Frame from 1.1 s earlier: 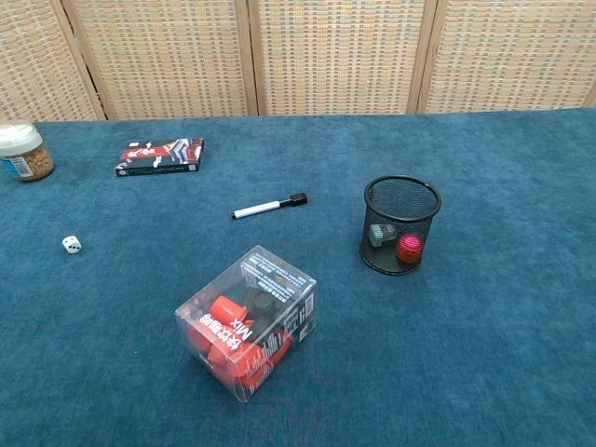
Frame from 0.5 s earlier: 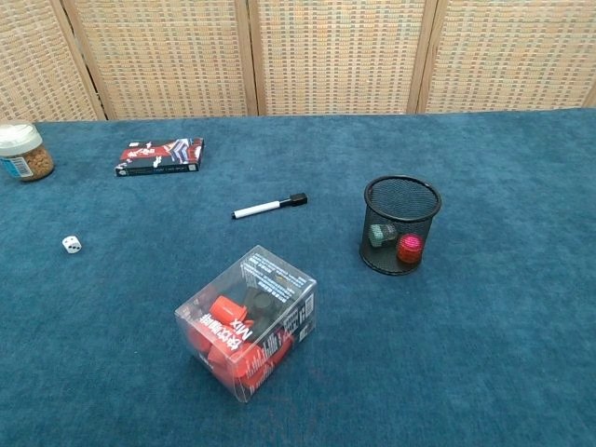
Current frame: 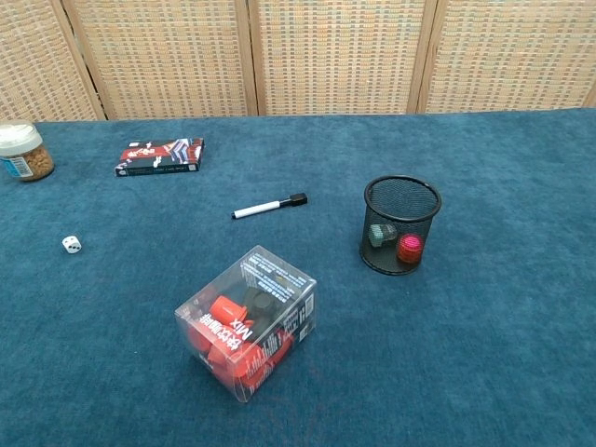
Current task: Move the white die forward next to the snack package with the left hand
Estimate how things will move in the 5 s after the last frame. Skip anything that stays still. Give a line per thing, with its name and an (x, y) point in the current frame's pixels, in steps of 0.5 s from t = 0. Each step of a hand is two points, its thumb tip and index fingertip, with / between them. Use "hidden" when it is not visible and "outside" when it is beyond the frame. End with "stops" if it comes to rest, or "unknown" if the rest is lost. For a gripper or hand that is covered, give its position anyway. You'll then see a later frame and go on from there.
white die: (72, 245) (72, 245) (72, 245) (72, 245) (72, 245) (72, 245) (72, 245) (72, 245) (72, 245) (68, 242) (72, 226)
left robot hand: outside outside (0, 233)/(17, 192) (14, 246)/(50, 210) (27, 241)/(58, 214) (45, 248)/(70, 225) (56, 248)/(79, 226) (67, 251)/(86, 233) (67, 254)/(86, 236) (67, 251)/(77, 236) (72, 236)/(78, 221)

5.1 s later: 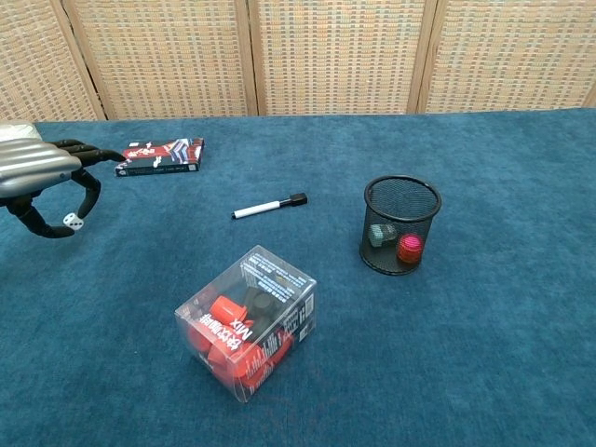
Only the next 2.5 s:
white die: (73, 222) (95, 114) (113, 16) hidden (198, 145) (238, 139)
left robot hand: (73, 232)/(79, 217) (96, 125)/(102, 107) (122, 18)/(128, 4) (126, 11)/(140, 0) (109, 35)/(138, 4) (89, 72)/(130, 22)

